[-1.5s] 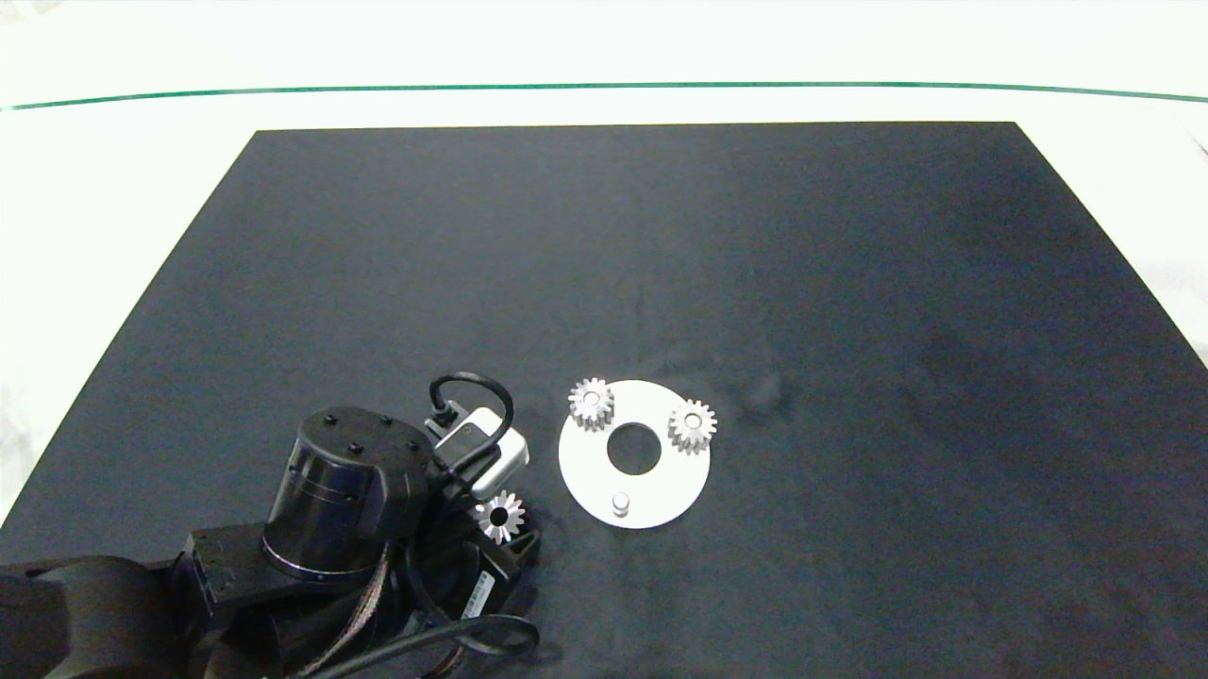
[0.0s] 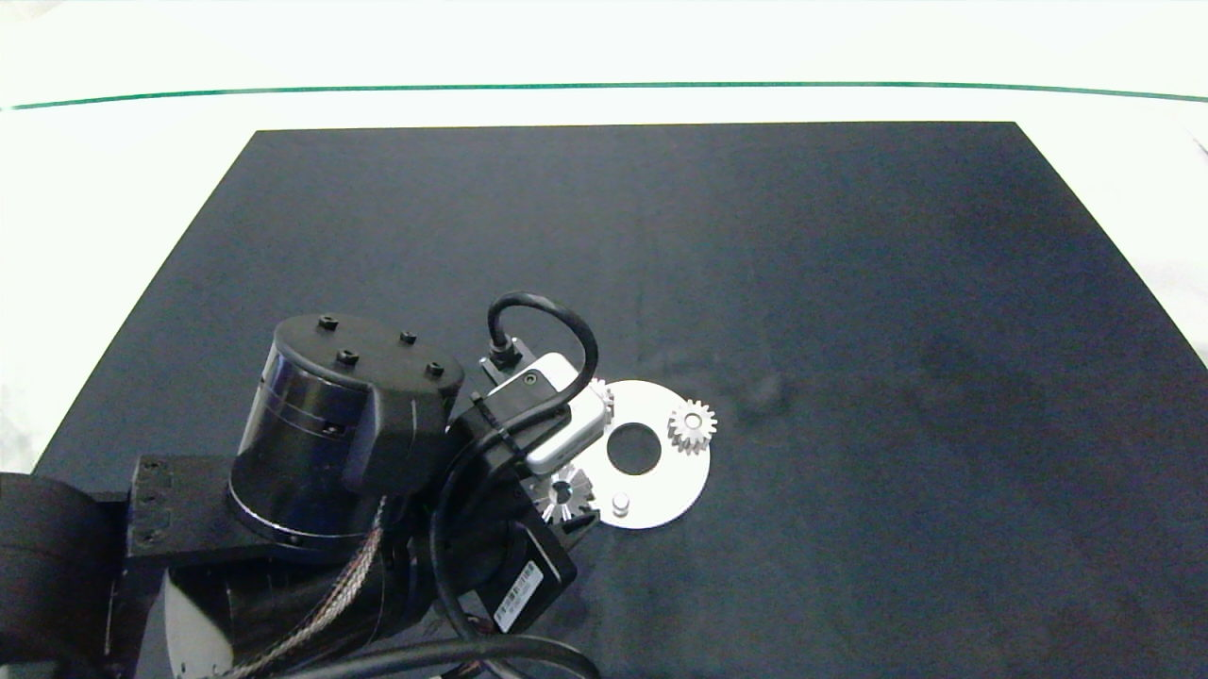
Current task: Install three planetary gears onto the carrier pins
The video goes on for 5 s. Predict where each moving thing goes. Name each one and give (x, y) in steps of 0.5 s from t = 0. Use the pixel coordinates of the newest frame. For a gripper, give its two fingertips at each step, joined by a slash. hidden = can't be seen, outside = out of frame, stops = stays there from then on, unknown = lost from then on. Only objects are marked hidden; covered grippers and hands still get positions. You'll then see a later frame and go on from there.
small silver gear: (562, 494) (620, 497) (631, 508) (623, 501) stops
robot's left gripper: (565, 476)/(584, 501) (620, 477)/(639, 503) (629, 484)/(646, 510) (614, 481)/(630, 505) (616, 481)/(632, 505) (619, 482)/(634, 506) (595, 445)/(661, 551) (591, 442)/(658, 546) (387, 362)/(478, 434) (8, 350)/(176, 384) outside

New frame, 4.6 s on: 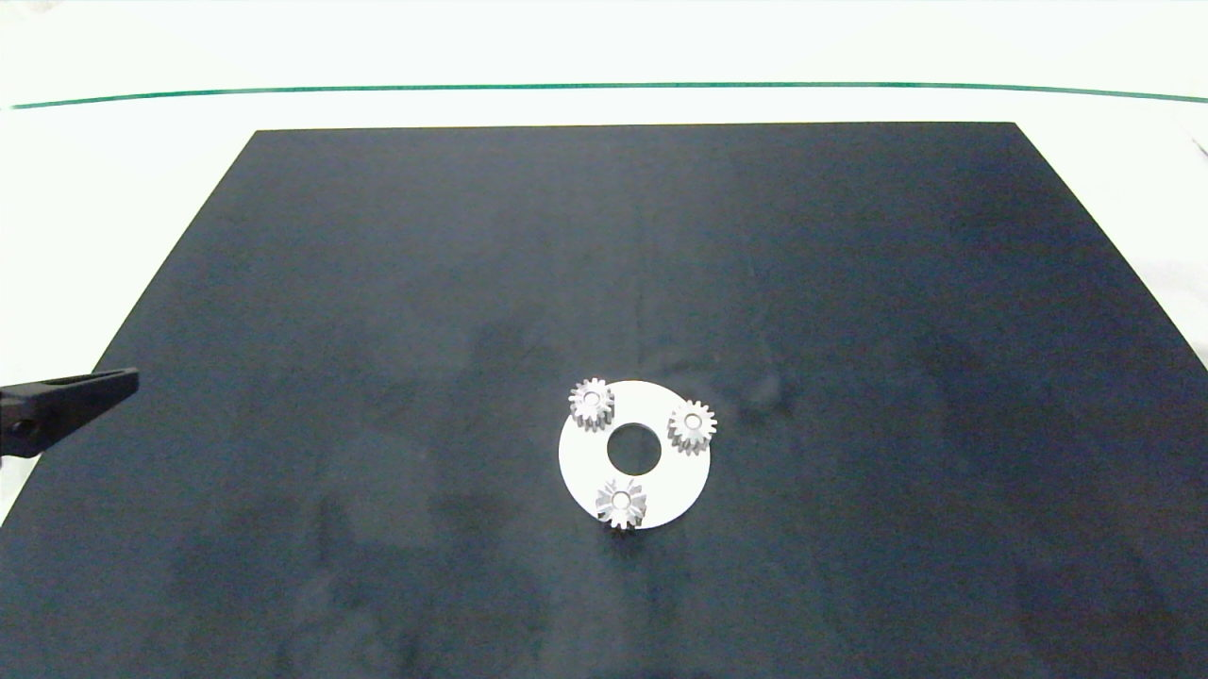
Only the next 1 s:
robot's left gripper: outside/(138, 378) outside outside

